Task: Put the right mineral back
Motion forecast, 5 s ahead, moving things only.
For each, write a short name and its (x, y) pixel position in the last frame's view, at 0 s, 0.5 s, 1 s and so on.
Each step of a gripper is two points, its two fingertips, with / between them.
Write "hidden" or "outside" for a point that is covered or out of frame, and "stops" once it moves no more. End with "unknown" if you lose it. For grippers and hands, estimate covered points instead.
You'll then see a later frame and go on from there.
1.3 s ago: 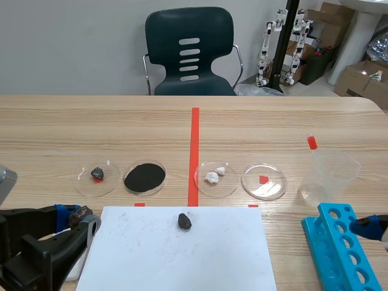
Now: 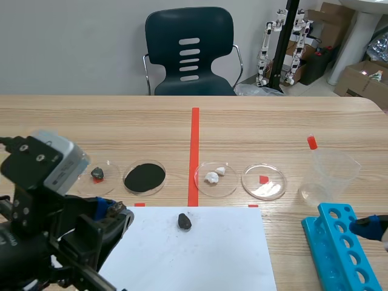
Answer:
robot's left gripper: (108, 222)/(116, 227) (153, 209)/(161, 212) (189, 215)/(197, 217) (224, 216)/(232, 219) (250, 216)/(257, 219) (238, 221)/(244, 225) (235, 222)/(242, 226) (221, 215)/(260, 235) (222, 210)/(270, 233) (211, 207)/(259, 231) (212, 207)/(259, 231)

